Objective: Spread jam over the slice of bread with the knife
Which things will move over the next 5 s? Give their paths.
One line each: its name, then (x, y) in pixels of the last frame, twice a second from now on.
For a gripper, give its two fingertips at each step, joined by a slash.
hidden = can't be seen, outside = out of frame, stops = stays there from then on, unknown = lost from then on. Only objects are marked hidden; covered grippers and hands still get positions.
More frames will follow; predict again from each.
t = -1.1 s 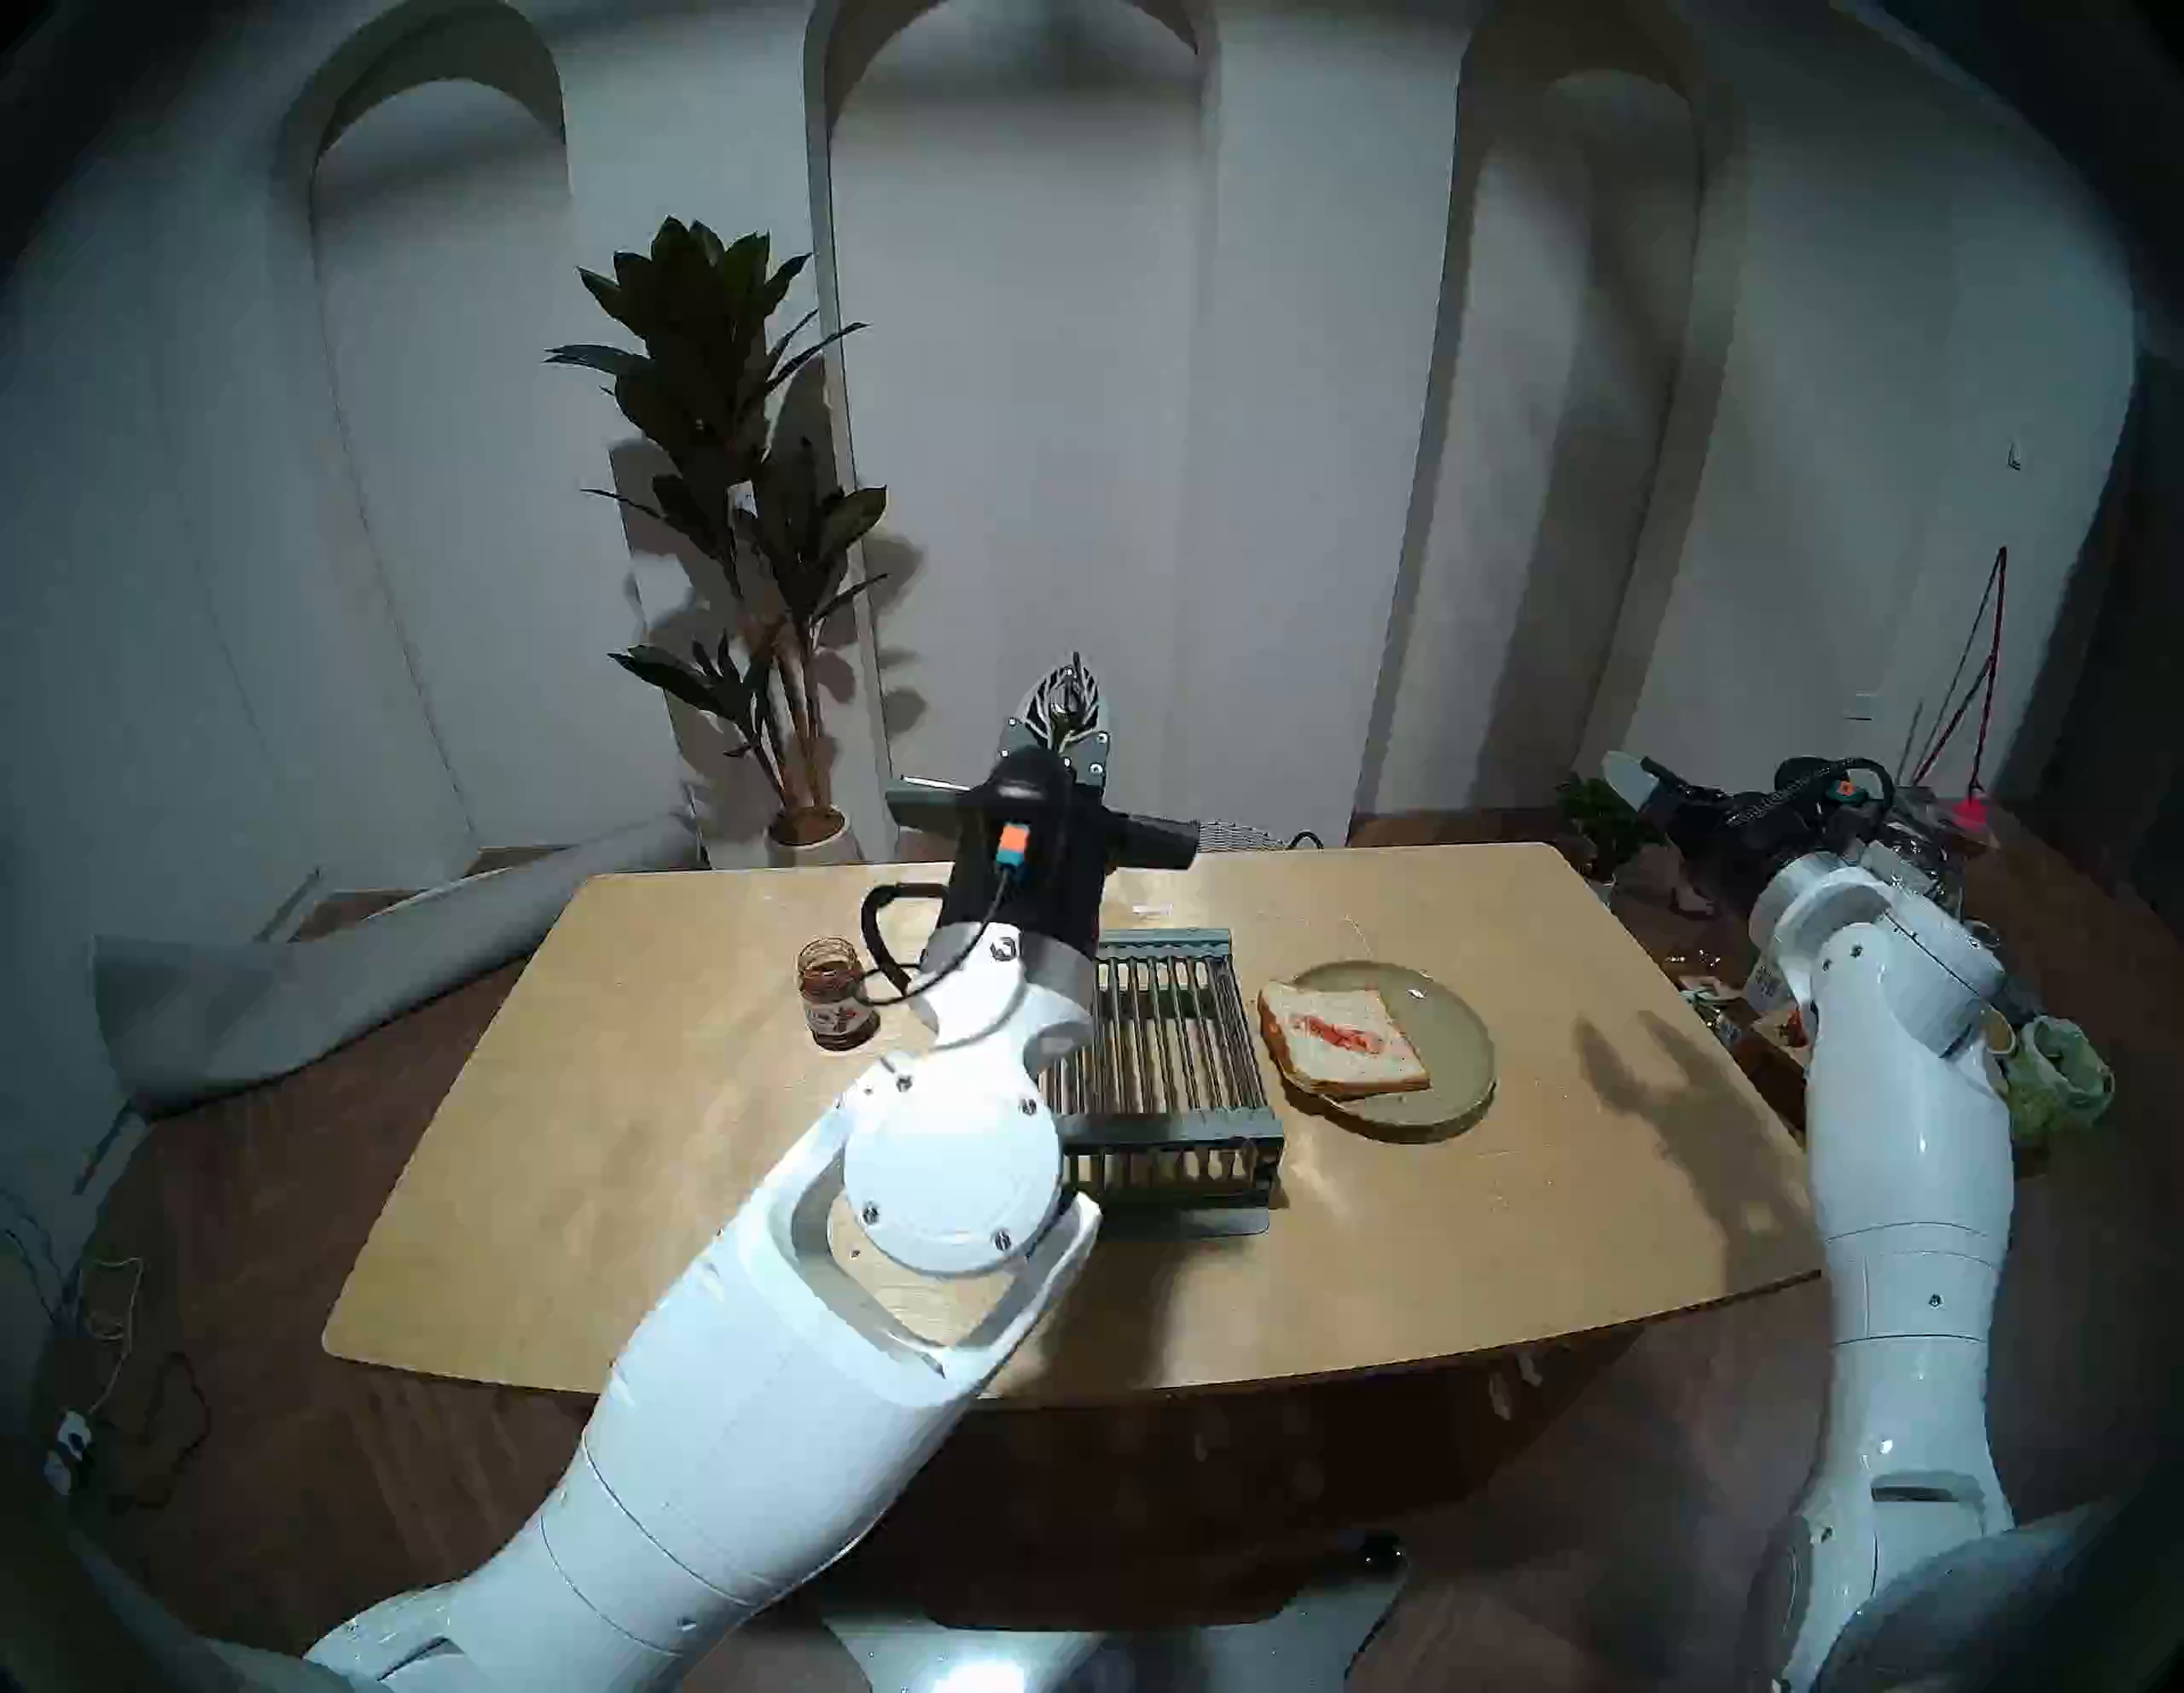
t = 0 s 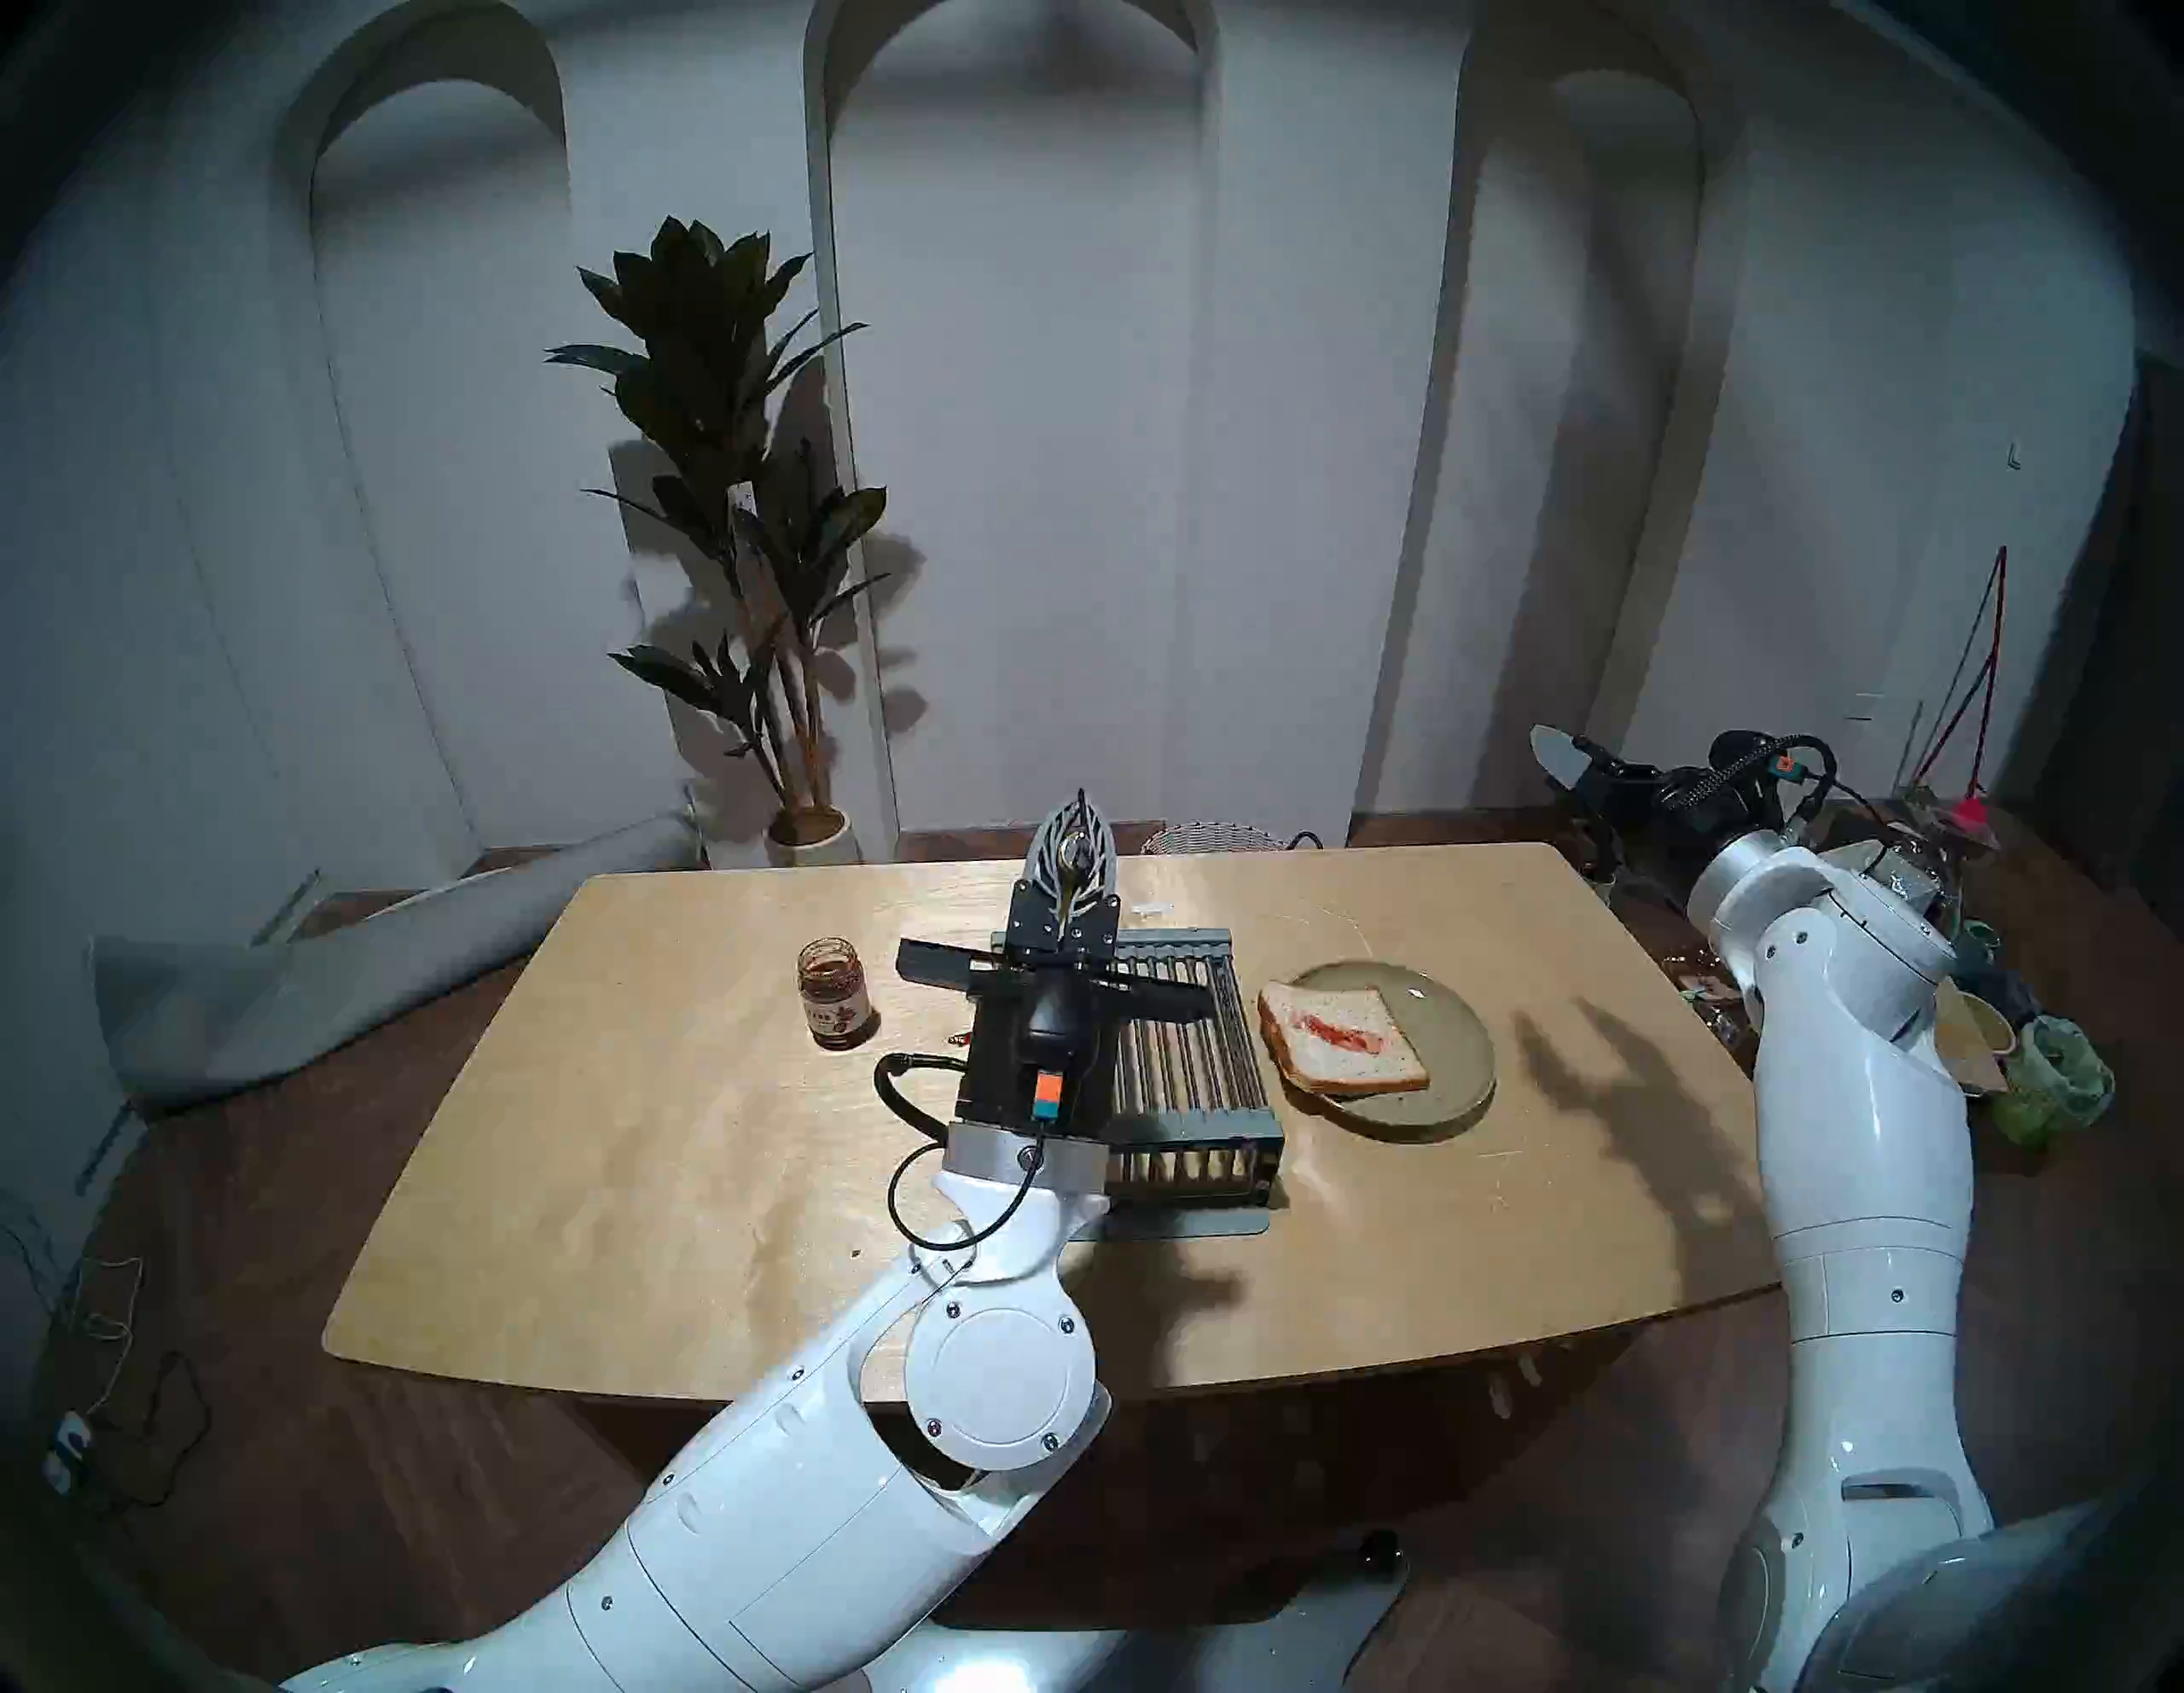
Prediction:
yellow-handled knife: (1078, 823) (1069, 850) (1067, 884) (1078, 918) (1074, 949) (1056, 976) (1043, 1005) (1046, 1044) (1027, 1070) (1021, 1070) (995, 1047)
robot's left gripper: (1069, 796)/(1079, 798) (1061, 821)/(1071, 823) (1057, 849)/(1067, 851) (1075, 901)/(1084, 903) (1082, 919)/(1091, 921) (1052, 948)/(1061, 950) (1035, 962)/(1043, 963) (1035, 995)/(1085, 1002) (1018, 999)/(1109, 1013) (1015, 1008)/(1134, 1037) (934, 946)/(1056, 951)
robot's right gripper: (1583, 753)/(1520, 726) (1556, 757)/(1493, 729) (1549, 774)/(1483, 746) (1543, 787)/(1476, 759) (1528, 790)/(1463, 762) (1521, 787)/(1455, 759) (1521, 782)/(1455, 754) (1520, 793)/(1456, 764) stops

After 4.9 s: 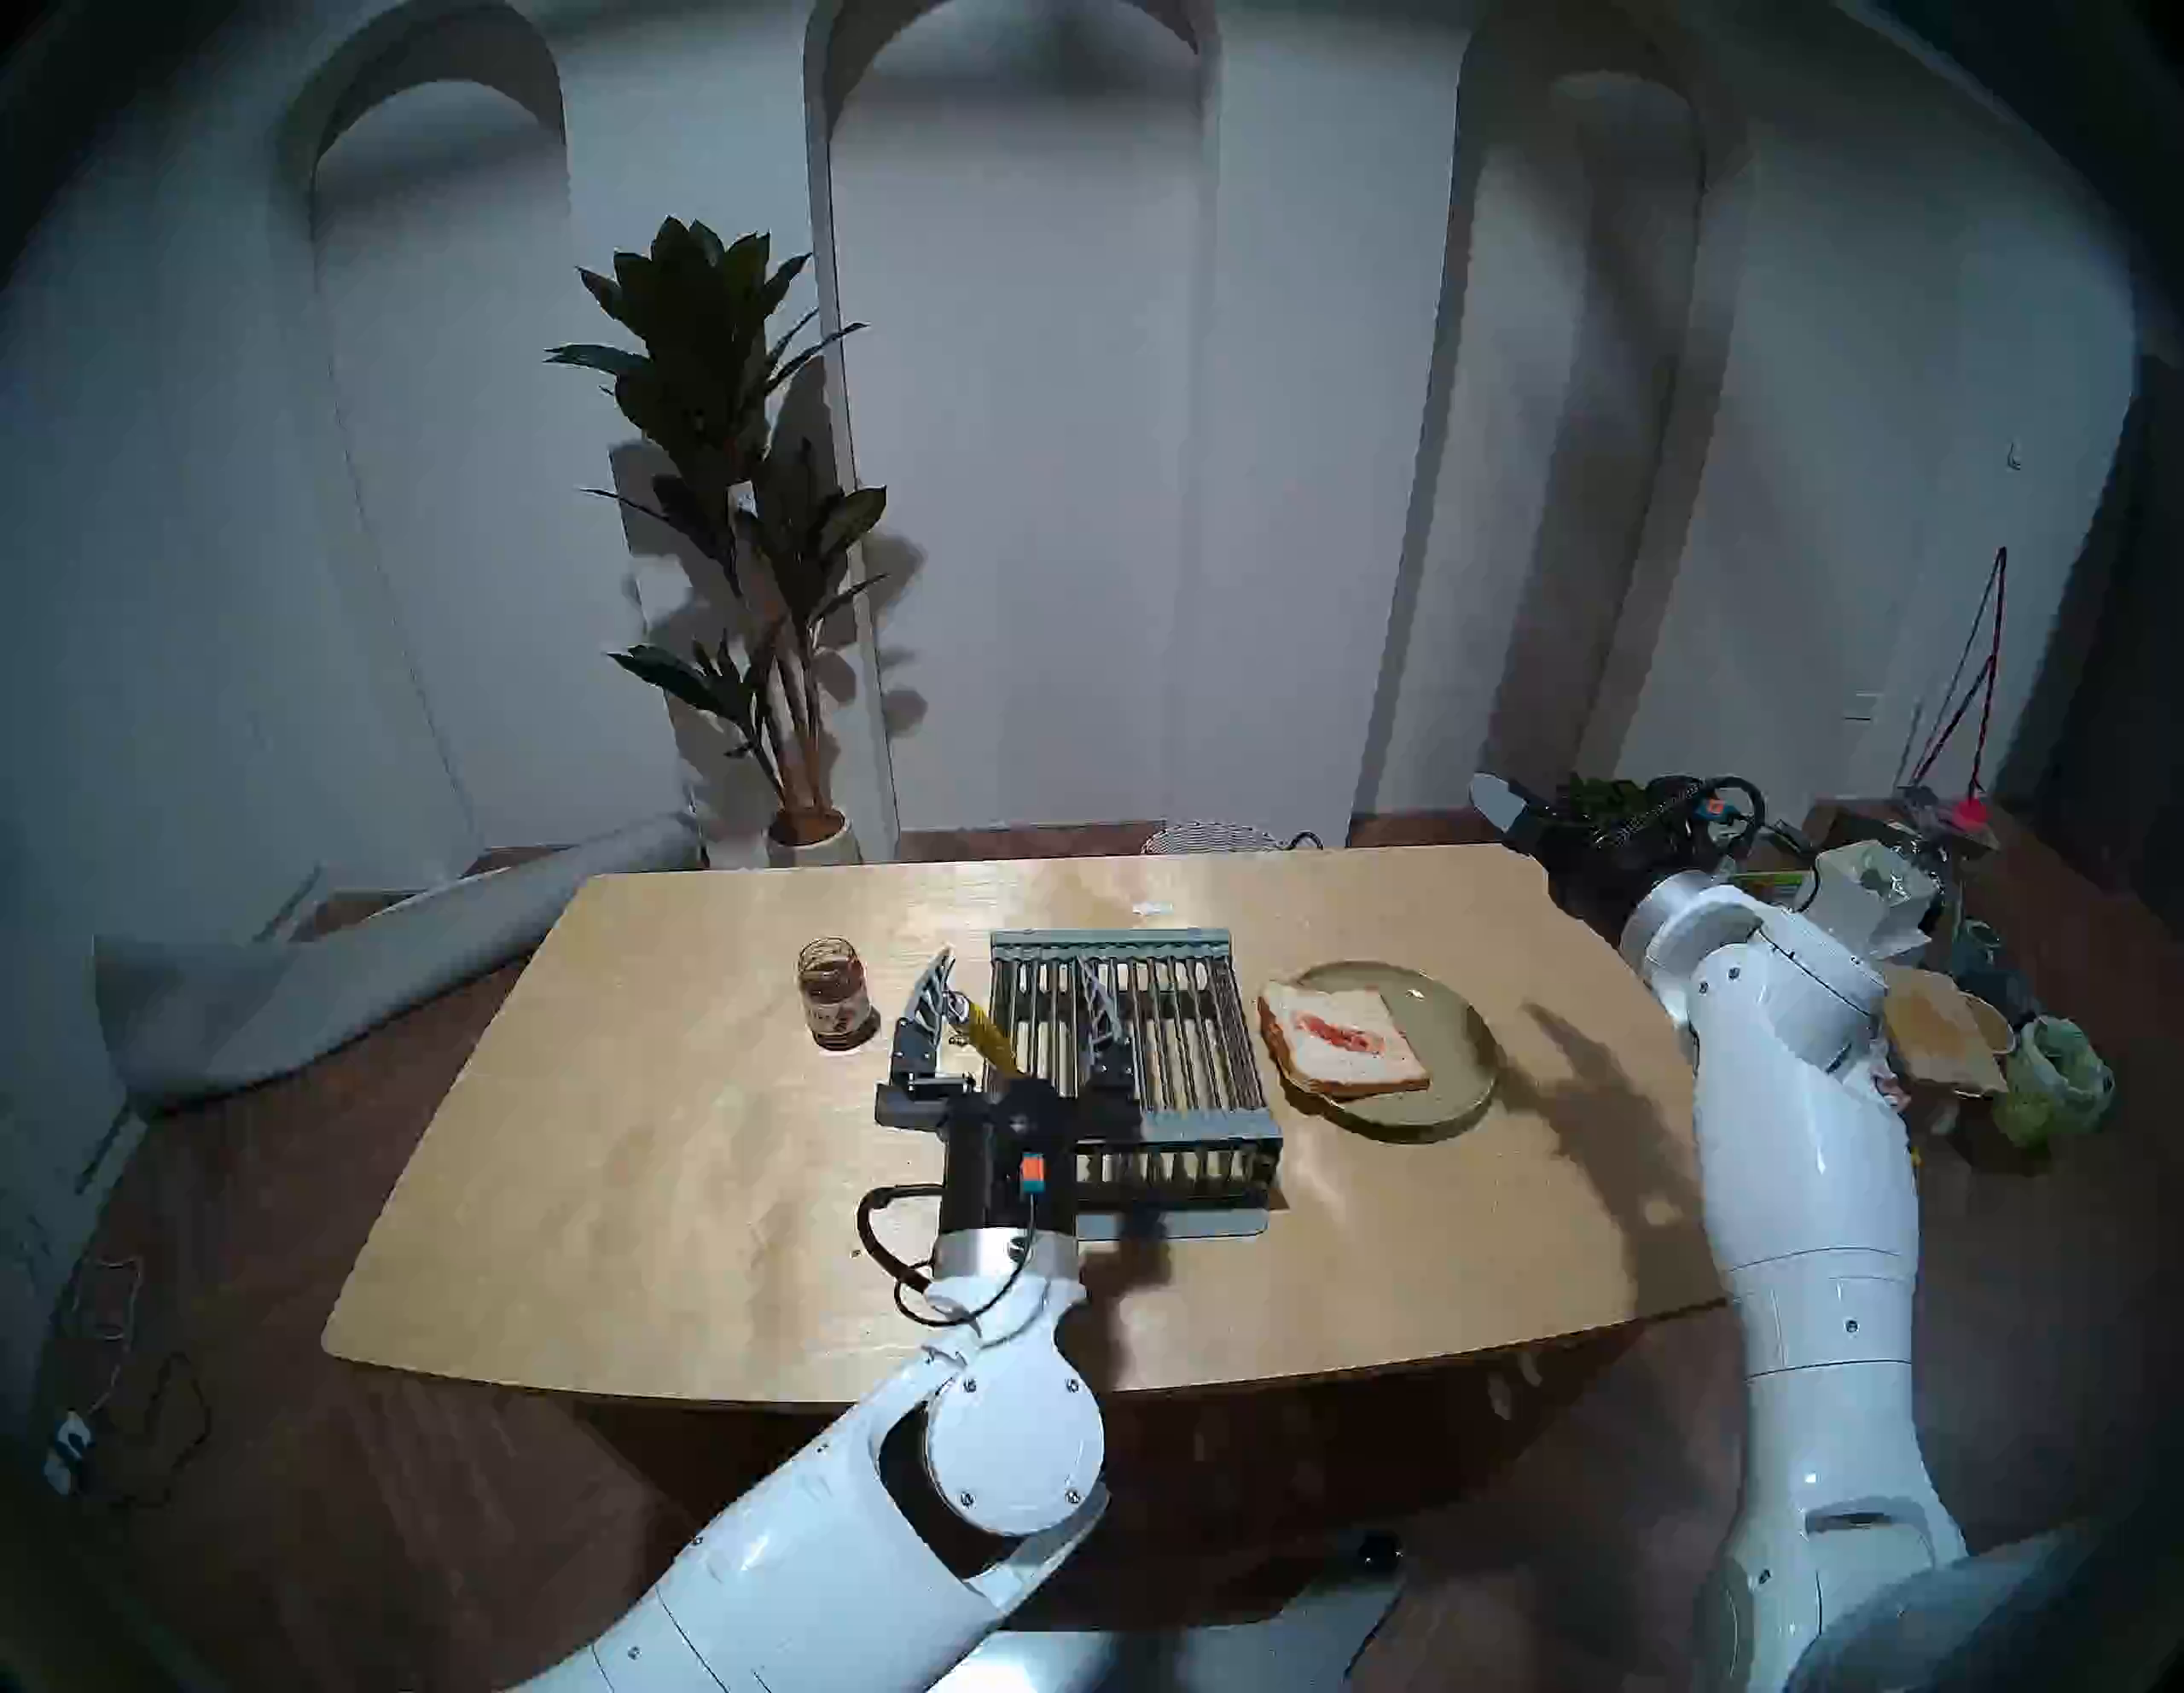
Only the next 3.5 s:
yellow-handled knife: (996, 1048) (990, 1041) (1000, 1062) (1011, 1083) stops
robot's left gripper: (946, 955)/(1068, 966) (936, 970)/(1053, 972) (952, 1002)/(1057, 1044) (888, 961)/(1003, 986) (845, 896)/(975, 894) (708, 789)/(844, 787) (602, 810)/(721, 828) (618, 841)/(724, 871)
robot's right gripper: (1522, 804)/(1460, 775) (1524, 803)/(1462, 774) (1527, 802)/(1463, 774) (1537, 806)/(1475, 777) (1542, 808)/(1481, 778) (1479, 811)/(1412, 792) (1432, 845)/(1354, 842) (1473, 882)/(1394, 869)

